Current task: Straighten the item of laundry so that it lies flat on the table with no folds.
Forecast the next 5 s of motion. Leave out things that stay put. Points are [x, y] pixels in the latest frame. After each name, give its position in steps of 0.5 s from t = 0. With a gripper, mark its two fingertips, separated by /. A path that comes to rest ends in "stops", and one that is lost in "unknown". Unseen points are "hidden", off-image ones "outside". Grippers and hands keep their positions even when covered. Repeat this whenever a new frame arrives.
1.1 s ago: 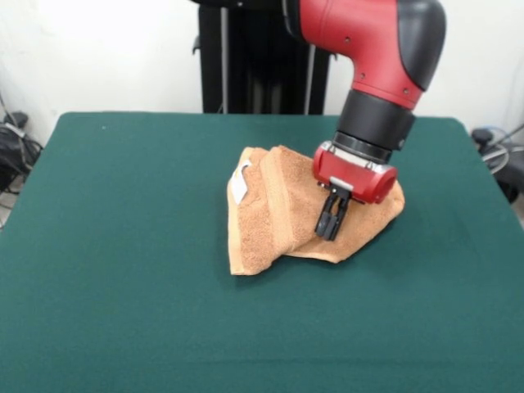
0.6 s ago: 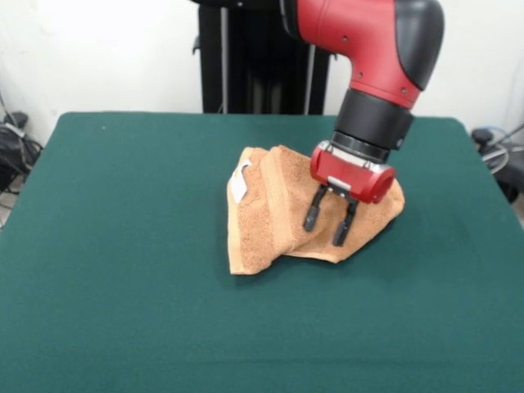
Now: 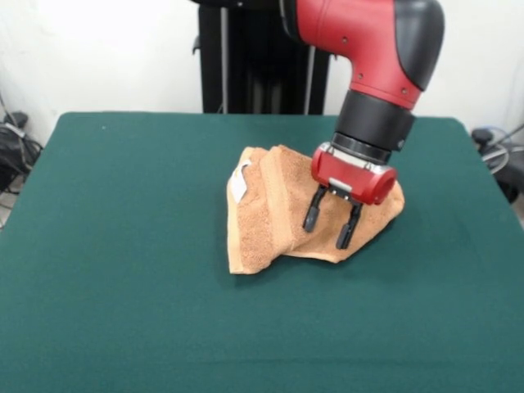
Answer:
orange towel: [305, 210] [305, 210] [306, 211] [306, 212] [304, 213] [304, 213] [310, 209] [319, 206] [322, 205] [320, 204] [318, 204]
gripper: [336, 246]/[311, 233] [349, 249]/[324, 236] [366, 250]/[343, 238] [354, 244]/[354, 244] [351, 245]/[350, 245] [350, 248]/[350, 248] [363, 234]/[363, 233] [388, 198]/[388, 198] [368, 190]/[368, 190] [347, 182]/[346, 182] [341, 179]/[341, 179]

